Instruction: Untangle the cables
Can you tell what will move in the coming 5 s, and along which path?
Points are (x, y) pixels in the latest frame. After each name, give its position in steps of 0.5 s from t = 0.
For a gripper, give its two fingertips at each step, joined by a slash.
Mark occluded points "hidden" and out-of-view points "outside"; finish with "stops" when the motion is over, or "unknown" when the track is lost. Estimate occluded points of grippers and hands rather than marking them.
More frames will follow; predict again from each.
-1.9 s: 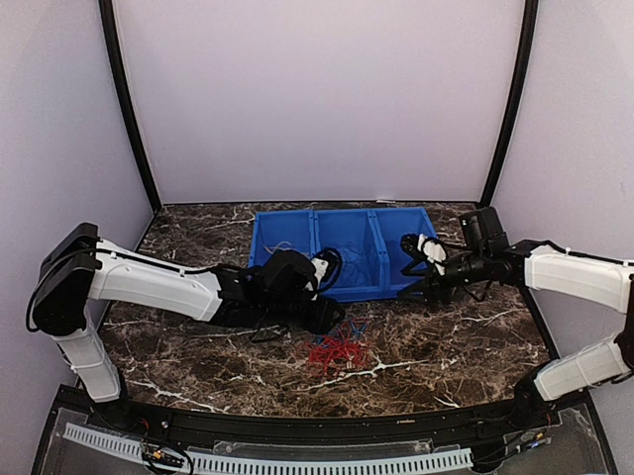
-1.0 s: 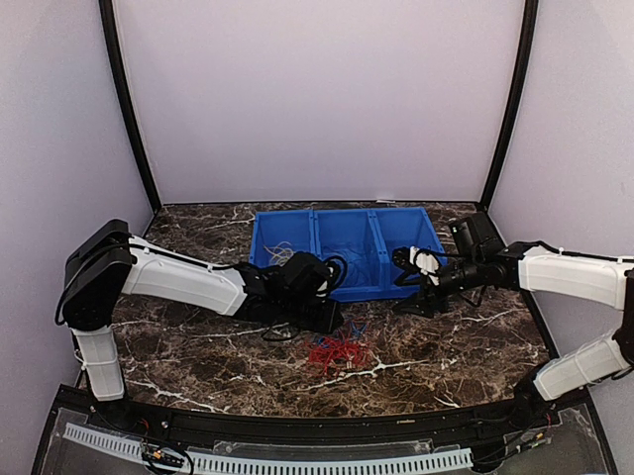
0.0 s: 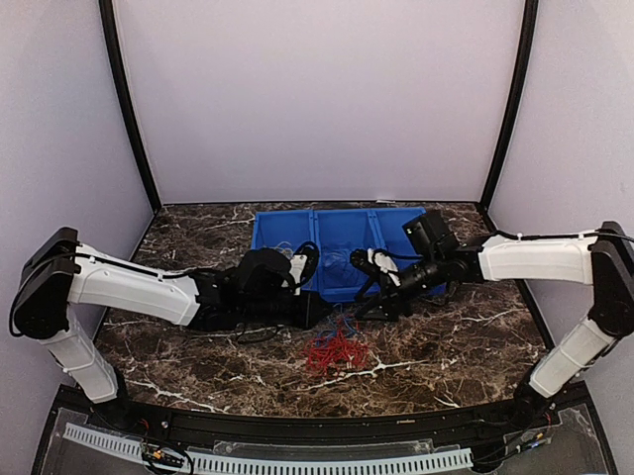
blue cable: (334, 329) (321, 327) (289, 293) (234, 274) (243, 309) (238, 312) (233, 315) (155, 255) (127, 213) (192, 217) (247, 218)
red cable: (337, 351) (332, 354) (311, 347) (287, 345) (281, 347) (281, 349) (280, 351) (297, 361) (317, 367) (336, 363) (348, 355)
red cable: (337, 353) (332, 356) (311, 349) (285, 347) (279, 350) (280, 352) (281, 354) (298, 364) (319, 370) (336, 368) (337, 368)
red cable: (338, 356) (333, 358) (316, 356) (291, 354) (284, 354) (285, 356) (286, 358) (303, 369) (322, 375) (338, 372) (338, 372)
robot's left gripper: (330, 309)/(330, 309) (311, 310)/(312, 310) (257, 245)/(258, 245) (179, 206)/(179, 206) (206, 251)/(207, 251) (203, 257)/(204, 257) (195, 266)/(195, 265) (169, 247)/(170, 247) (79, 137)/(79, 136) (170, 149)/(171, 149) (248, 157)/(249, 157)
robot's right gripper: (357, 317)/(356, 300) (330, 327)/(331, 323) (329, 347)/(330, 343) (328, 349)/(328, 346) (332, 330)/(333, 310) (288, 339)/(287, 312) (265, 345)/(266, 321) (266, 353)/(266, 352) (319, 363)/(319, 358) (345, 353)/(341, 324) (379, 320)/(377, 290)

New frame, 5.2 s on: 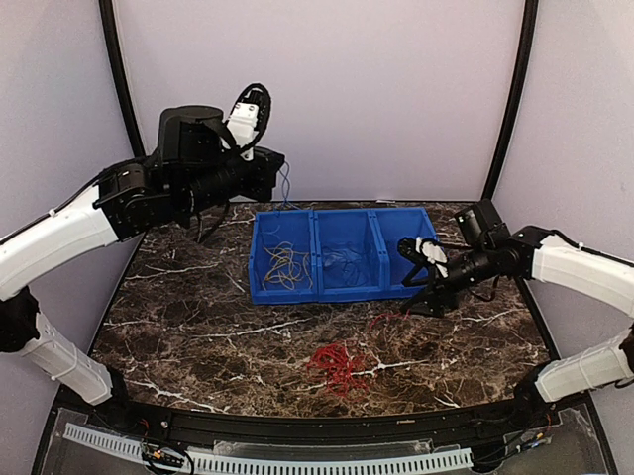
blue cable: (280, 213) (328, 203) (340, 211) (348, 229) (346, 253) (345, 260) (345, 260) hidden hidden hidden hidden
red cable: (357, 347) (372, 337) (372, 336) (372, 336) (372, 336) (373, 336) (378, 328) (388, 309) (389, 304) (384, 302) (361, 285)
red cable: (338, 367) (352, 361) (352, 361) (352, 361) (352, 361) (352, 361) (357, 359) (369, 353) (369, 351) (369, 349) (357, 337)
red cable: (339, 371) (352, 365) (352, 365) (352, 365) (352, 365) (352, 365) (356, 364) (369, 359) (369, 358) (369, 357) (357, 348)
robot's left gripper: (281, 159)/(282, 159) (325, 145)/(326, 145) (342, 151)/(343, 151) (347, 167)/(348, 168) (346, 193)/(354, 193) (335, 218)/(347, 219) (367, 276)/(379, 288) (386, 291)/(397, 306) (400, 278)/(410, 291) (401, 277)/(402, 278) (360, 248)/(361, 248)
robot's right gripper: (401, 309)/(404, 283) (417, 287)/(427, 263) (418, 294)/(427, 268) (418, 297)/(427, 271) (418, 298)/(427, 273) (419, 297)/(426, 276) (418, 273)/(418, 272) (418, 234)/(419, 233) (420, 230)/(420, 229) (423, 239)/(425, 222) (384, 291)/(385, 272)

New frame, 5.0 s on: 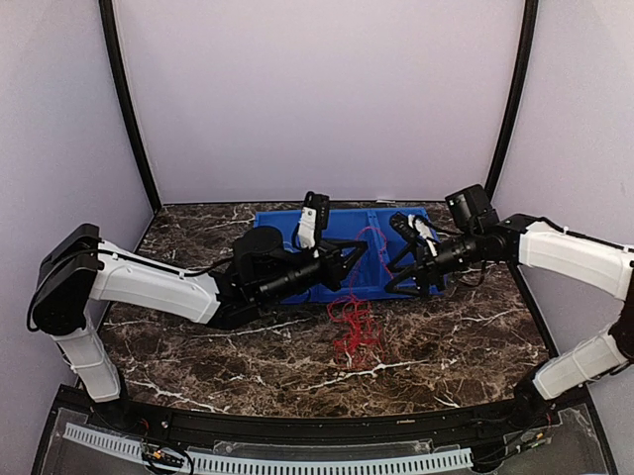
red cable: (363, 285) (337, 295) (325, 291) (292, 246) (237, 184) (147, 163) (124, 171) (222, 216) (226, 247) (248, 245) (252, 267)
red cable: (358, 336) (348, 338) (342, 338) (336, 338) (331, 334) (332, 335) (335, 340) stops
red cable: (358, 348) (351, 348) (346, 349) (343, 351) stops
robot's left gripper: (363, 245)/(364, 245) (330, 257)/(331, 257) (322, 249)/(322, 249) (288, 196)/(289, 196) (180, 64)/(180, 64) outside (113, 21)/(114, 20) (182, 122)/(183, 121) (214, 153)/(215, 153) (238, 174)/(239, 174) (241, 174)/(241, 173)
robot's right gripper: (386, 289)/(388, 269) (343, 324)/(349, 303) (332, 325)/(338, 312) (333, 337)/(335, 334) (331, 338)/(331, 337) (331, 338)/(331, 338) (337, 339)/(340, 333) (359, 321)/(361, 301) (342, 276)/(344, 250) (307, 259)/(309, 233) (271, 273)/(270, 251)

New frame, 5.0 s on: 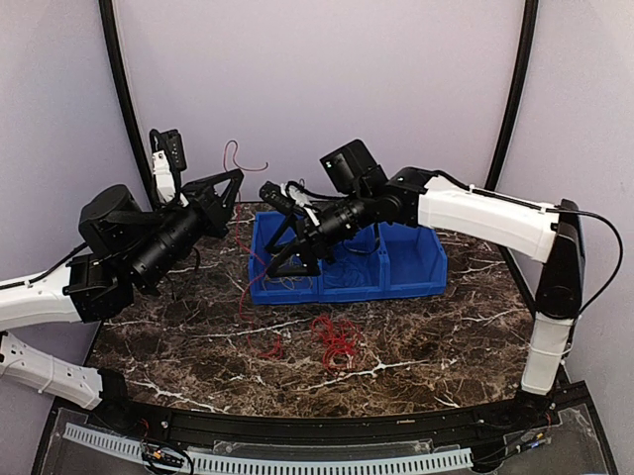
red cable: (252, 267) (252, 275) (315, 246) (365, 210) (395, 214) (400, 234) (403, 251) (405, 263) (411, 266) stops
robot's left gripper: (241, 174)/(241, 173) (236, 174)/(237, 174) (223, 201)/(245, 198) (239, 221)/(262, 222) (238, 223)/(262, 224) (239, 225)/(262, 226) (240, 226)/(264, 227) (241, 229)/(265, 230) (244, 237)/(268, 239) (257, 274)/(278, 278) (271, 321)/(287, 322)
robot's right gripper: (269, 274)/(268, 252) (261, 277)/(261, 276) (320, 206)/(320, 206) (381, 173)/(381, 172) (406, 181)/(406, 181) (411, 207)/(411, 207) (417, 232)/(418, 232) (408, 248)/(413, 244) (424, 240)/(436, 229) (388, 273)/(389, 259) (341, 321)/(341, 306)

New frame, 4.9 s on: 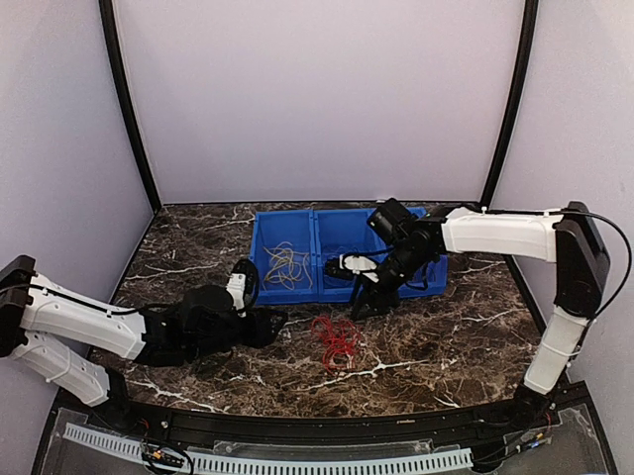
red cable: (336, 340) (336, 340) (336, 340) (339, 322) (342, 302) (366, 273) (351, 286) (351, 293) (353, 280) (375, 231) (397, 202)
red cable: (339, 351) (339, 351) (339, 351) (337, 353) (335, 354) (363, 320) (334, 337) (342, 348) (343, 354) (337, 362) (324, 376)
robot's left gripper: (270, 314)/(287, 316) (272, 322)/(288, 320) (279, 323)/(296, 322) (319, 318)/(330, 319) (343, 320)/(347, 320) (339, 330)/(340, 330) (314, 291)/(326, 304) (357, 290)/(375, 306) (377, 310)/(378, 310) (364, 329)/(365, 330) (350, 341)/(351, 342)
robot's right gripper: (352, 319)/(352, 305) (325, 326)/(326, 312) (322, 321)/(322, 321) (324, 294)/(323, 294) (355, 218)/(355, 217) (403, 141)/(403, 140) (376, 199)/(376, 199) (359, 232)/(359, 232) (365, 190)/(365, 189) (423, 79)/(423, 79) (479, 24)/(479, 24)

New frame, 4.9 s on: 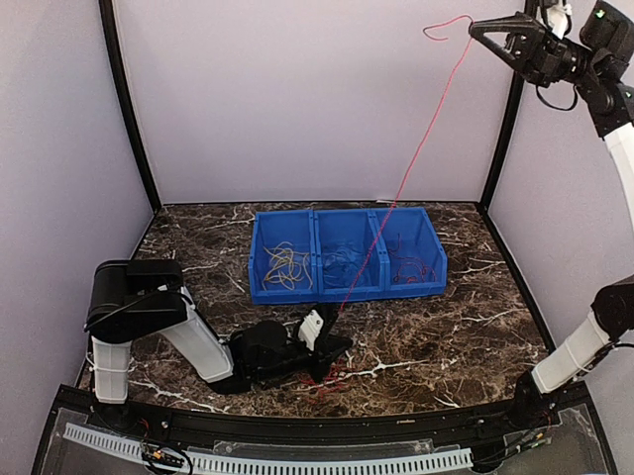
red cable: (394, 203) (417, 199) (424, 243) (419, 306) (416, 338) (416, 342) (416, 342) (400, 319) (401, 230) (432, 192) (423, 188)
red cable: (325, 376) (319, 376) (311, 376) (309, 375) (312, 375) (313, 375) (313, 375) (322, 371) (315, 375) stops
robot's left gripper: (350, 342)/(351, 343) (345, 339)/(345, 339) (335, 335)/(335, 335) stops
robot's right gripper: (471, 30)/(471, 30) (519, 7)/(519, 6) (545, 28)/(545, 28) (505, 242)/(505, 242) (480, 284)/(487, 254) (393, 352)/(384, 323) (349, 367)/(345, 357) (365, 279)/(365, 278) (408, 159)/(408, 158) (413, 86)/(414, 85) (430, 70)/(430, 70)

